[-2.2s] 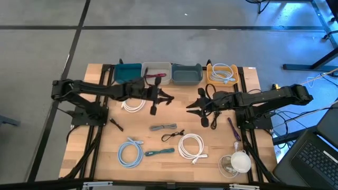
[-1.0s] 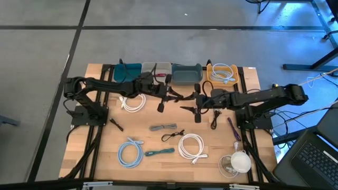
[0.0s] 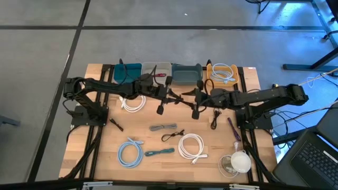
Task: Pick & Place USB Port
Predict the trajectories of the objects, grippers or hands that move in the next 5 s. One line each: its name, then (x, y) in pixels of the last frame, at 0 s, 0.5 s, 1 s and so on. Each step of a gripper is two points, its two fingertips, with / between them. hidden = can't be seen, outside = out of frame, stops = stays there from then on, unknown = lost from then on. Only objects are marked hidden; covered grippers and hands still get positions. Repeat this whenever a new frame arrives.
bundled black cable: (178, 101) (177, 102) (186, 91) hidden (186, 73) (186, 76) (187, 78) stops
robot's left gripper: (182, 102)/(182, 102) (182, 102)/(182, 102) (182, 95)/(181, 98) (176, 92)/(176, 99) (176, 102)/(175, 109) (176, 103)/(175, 111) (176, 104)/(175, 111) (174, 105)/(174, 112) (173, 105)/(173, 113) (170, 106)/(169, 114) (158, 110)/(157, 117)
robot's right gripper: (180, 99)/(182, 92) (172, 102)/(173, 96) (185, 92)/(185, 91) (194, 69)/(194, 67) (186, 67)/(186, 66) (188, 74)/(188, 73) (188, 76)/(190, 72) (189, 73)/(191, 67) (203, 76)/(206, 70) (204, 115)/(205, 108) (199, 131)/(200, 124)

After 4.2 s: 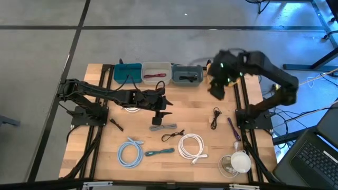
coiled white cable: (192, 147) (192, 147) (192, 147) (193, 145) (201, 134) (202, 124) (194, 116) (186, 108) (182, 104) (176, 93) (162, 73)
robot's left gripper: (173, 106)/(172, 113) (164, 107)/(164, 114) (157, 112)/(156, 119) (157, 110)/(157, 117) (156, 109)/(156, 116) (164, 109)/(164, 117) (178, 112)/(176, 120) (178, 116)/(173, 123) (179, 111)/(176, 117) (178, 109)/(178, 110) (158, 75)/(158, 76)
robot's right gripper: (208, 91)/(210, 85) (201, 130)/(202, 124) (197, 132)/(198, 126) (196, 138)/(197, 132) (209, 131)/(209, 130) (205, 108)/(206, 108) (194, 99)/(195, 98) (188, 92)/(188, 91) (186, 91)/(186, 90) (186, 90)/(188, 84) (208, 72)/(217, 63)

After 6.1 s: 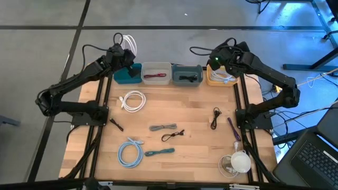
coiled white cable: (127, 47) (125, 50) (123, 54) (125, 57) (127, 61) (128, 63) (127, 66) (127, 71) stops
robot's left gripper: (135, 56)/(135, 56) (131, 64)/(131, 65) (131, 64)/(131, 64) (132, 66)/(132, 67) (132, 69)/(132, 69) (133, 72)/(133, 73) (130, 72)/(131, 76) (132, 76)/(134, 80) (134, 72)/(136, 76) (139, 91)/(140, 95) (153, 113)/(152, 118)
robot's right gripper: (221, 53)/(231, 47) (212, 54)/(222, 47) (210, 56)/(218, 49) (210, 57)/(219, 50) stops

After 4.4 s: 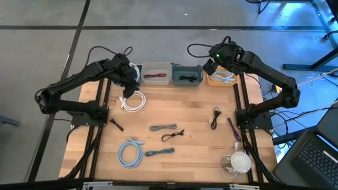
bundled gray cable: (163, 127) (163, 127) (163, 127) (162, 126) (162, 124) (160, 117) (158, 101) (156, 85) (155, 76) stops
robot's left gripper: (139, 86)/(140, 90) (151, 109)/(150, 114) (159, 121)/(157, 125) (159, 125)/(158, 129) (157, 130)/(157, 130) (155, 106)/(155, 106) (150, 66)/(150, 66) (150, 72)/(150, 72) (150, 75)/(150, 76) (153, 71)/(153, 75) (152, 98)/(151, 102)
robot's right gripper: (210, 59)/(219, 51) (209, 59)/(218, 52) (209, 59)/(217, 51) (207, 61)/(214, 53) (207, 61)/(215, 53) (206, 59)/(214, 51) (202, 61)/(209, 53) (200, 61)/(207, 53) (201, 62)/(208, 54) (202, 64)/(209, 55) (193, 94)/(194, 84)

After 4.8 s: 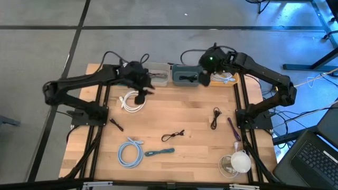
looped black cable: (173, 136) (173, 136) (173, 136) (174, 130) (183, 103) (190, 77) (190, 65) (188, 69) (185, 76) stops
robot's left gripper: (155, 90)/(154, 94) (151, 96)/(150, 100) (151, 95)/(151, 99) stops
robot's right gripper: (198, 74)/(203, 65) (186, 123)/(184, 113) (183, 132)/(182, 122) (177, 138)/(176, 129) (187, 107)/(188, 107) (197, 73)/(197, 73) (194, 65)/(194, 65) (191, 73)/(191, 73) (190, 78)/(190, 78) (189, 79)/(191, 76) (188, 72)/(190, 67)

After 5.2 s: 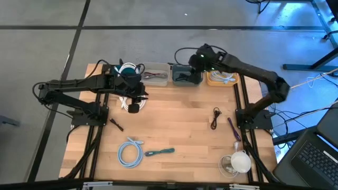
coiled light blue cable: (130, 153) (130, 153) (130, 153) (130, 153) (130, 153) (130, 154) (138, 144) (148, 128) (160, 104) (170, 84) (172, 82)
robot's left gripper: (148, 95)/(148, 98) (137, 119)/(137, 121) (135, 133)/(134, 136) (135, 136)/(134, 140) (134, 140)/(133, 145) (135, 141)/(133, 145) (136, 139)/(135, 141) (154, 115)/(154, 116) (168, 86)/(168, 87) (174, 71)/(174, 73) (174, 70)/(174, 72)
robot's right gripper: (188, 71)/(190, 66) (192, 91)/(192, 86) (192, 94)/(193, 88) (192, 94)/(193, 88) (192, 94)/(193, 88) (192, 94)/(193, 88) (192, 94)/(193, 88) (192, 94)/(193, 89) (195, 98)/(196, 93) (184, 101)/(184, 95) (180, 101)/(180, 94)

